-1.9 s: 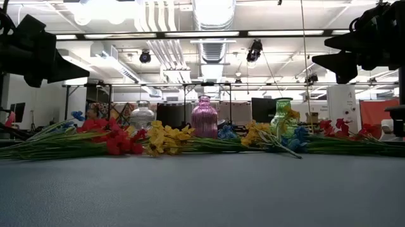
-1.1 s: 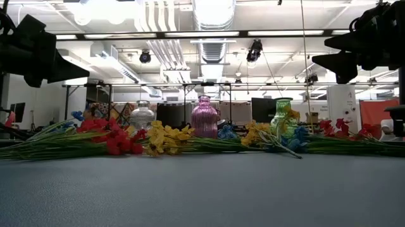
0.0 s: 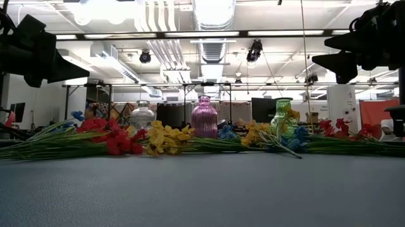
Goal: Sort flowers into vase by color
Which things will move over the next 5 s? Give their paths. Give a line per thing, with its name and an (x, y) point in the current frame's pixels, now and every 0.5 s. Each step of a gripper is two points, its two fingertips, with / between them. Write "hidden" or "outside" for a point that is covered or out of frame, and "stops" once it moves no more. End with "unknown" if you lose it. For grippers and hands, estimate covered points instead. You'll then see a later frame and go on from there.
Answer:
yellow flower bunch: (189, 142) (189, 142) (189, 142) (189, 142) (189, 142) (189, 142) (189, 142) (189, 142) (189, 142) (189, 142) (189, 131)
robot's left gripper: (88, 73)/(88, 73) (88, 73)/(88, 73) (88, 73)/(88, 73) (90, 69)/(90, 69) (92, 71)/(92, 71) (99, 32)/(99, 32) (117, 30)/(117, 30) (108, 52)/(108, 52) (145, 58)/(145, 58) (150, 57)/(150, 57) (153, 62)/(153, 62)
robot's right gripper: (324, 54)/(313, 68) (324, 54)/(313, 68) (324, 54)/(313, 68) (323, 31)/(312, 49) (325, 13)/(313, 35) (314, 51)/(309, 73) (306, 24)/(297, 48) (285, 70)/(280, 77) (246, 89)/(245, 92) (229, 125)/(230, 122) (224, 154)/(226, 149)

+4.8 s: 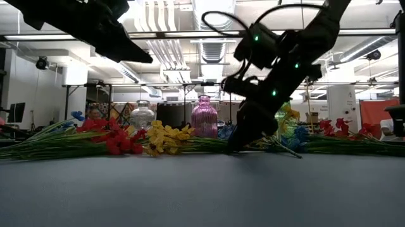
yellow flower bunch: (189, 142) (190, 114) (192, 86) (208, 39) (224, 11) (215, 9) (202, 14) (194, 20) (192, 26) (189, 31) (185, 36)
yellow flower bunch: (266, 137) (267, 133) (267, 128) (271, 133) (273, 137) stops
robot's left gripper: (151, 61)/(151, 61) (154, 63)/(154, 63) (149, 65)/(149, 65) (151, 57)/(151, 57) (151, 47)/(151, 47) (149, 39)/(149, 39) (149, 42)/(149, 42) (147, 38)/(147, 38) stops
robot's right gripper: (225, 152)/(227, 146) (227, 152)/(228, 151) (224, 113)/(224, 113) (231, 47)/(230, 48) (225, 7)/(225, 8) (216, 4)/(216, 4) (203, 24)/(203, 24) (194, 34)/(194, 34) (195, 37)/(195, 38) (191, 45)/(191, 45) (187, 53)/(188, 54)

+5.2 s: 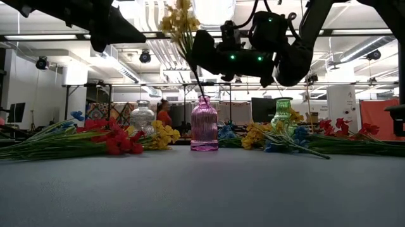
yellow flower bunch: (184, 39) (189, 55) (193, 58) stops
robot's left gripper: (145, 40)/(145, 40) (144, 44)/(144, 44) (143, 46)/(143, 46) (126, 67)/(127, 64) (98, 69)/(99, 64) (68, 87)/(70, 85) (38, 104)/(44, 107) (10, 115)/(20, 123) (20, 121)/(33, 126) (26, 137)/(39, 144) (20, 147)/(25, 152)
robot's right gripper: (188, 56)/(190, 58) (186, 60)/(194, 64) (204, 65)/(213, 71) (224, 51)/(231, 60) (238, 40)/(241, 52) (257, 54)/(258, 65) (262, 59)/(262, 69) stops

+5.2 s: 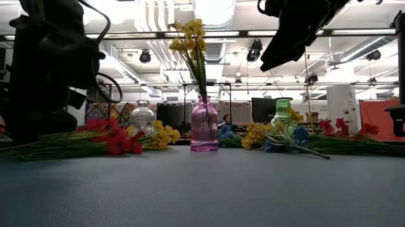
blue flower bunch: (56, 132) (58, 122) (101, 69) hidden hidden hidden (145, 25) (150, 38) (152, 48) (156, 66) (158, 73)
robot's left gripper: (21, 149)/(23, 151) (21, 126)/(21, 126) (67, 73)/(67, 73) (116, 24)/(116, 24) outside (143, 14)/(143, 14) (143, 41)/(144, 40) (149, 57)/(149, 56) (148, 64)/(150, 62) (141, 85)/(148, 80) (132, 93)/(143, 85)

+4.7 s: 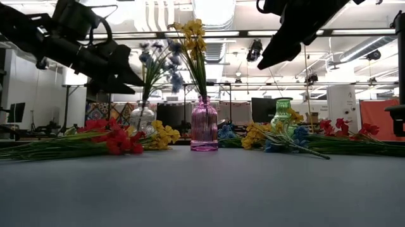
yellow flower bunch: (273, 137) (273, 137) (273, 137) (273, 137) (273, 137) (273, 137) (273, 137) (275, 139) (263, 123) (253, 100) (243, 48)
robot's left gripper: (135, 92)/(144, 86) (131, 99)/(141, 88) (112, 115)/(121, 101) (87, 100)/(98, 83) (108, 93)/(114, 71) (107, 99)/(116, 82) (108, 98)/(117, 82) (114, 84)/(119, 63) (133, 60)/(134, 34) (163, 41)/(165, 16) (190, 31)/(194, 7)
robot's right gripper: (264, 56)/(260, 67) (268, 56)/(261, 67) (267, 56)/(262, 68) (314, 92)/(316, 100) (321, 107)/(325, 109) (301, 123)/(308, 126) (288, 142)/(298, 144) (295, 156)/(299, 156) (303, 133)/(303, 133) (297, 90)/(297, 90) (279, 53)/(279, 53)

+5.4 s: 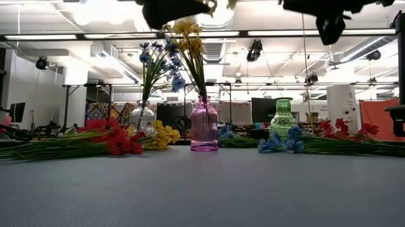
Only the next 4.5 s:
yellow flower bunch: (235, 2) hidden hidden hidden hidden (204, 15) (212, 14) (216, 12) (219, 10) (220, 6)
robot's left gripper: (208, 6)/outside outside outside outside (229, 7)/(231, 5) (218, 33)/(219, 31) (227, 28)/(228, 27) (228, 26)/(229, 24) (223, 31)/(229, 24) (187, 46)/(191, 38)
robot's right gripper: (282, 3)/(282, 3) outside outside outside (246, 1)/(248, 20) outside/(239, 3) outside/(216, 10) outside/(207, 4) outside outside

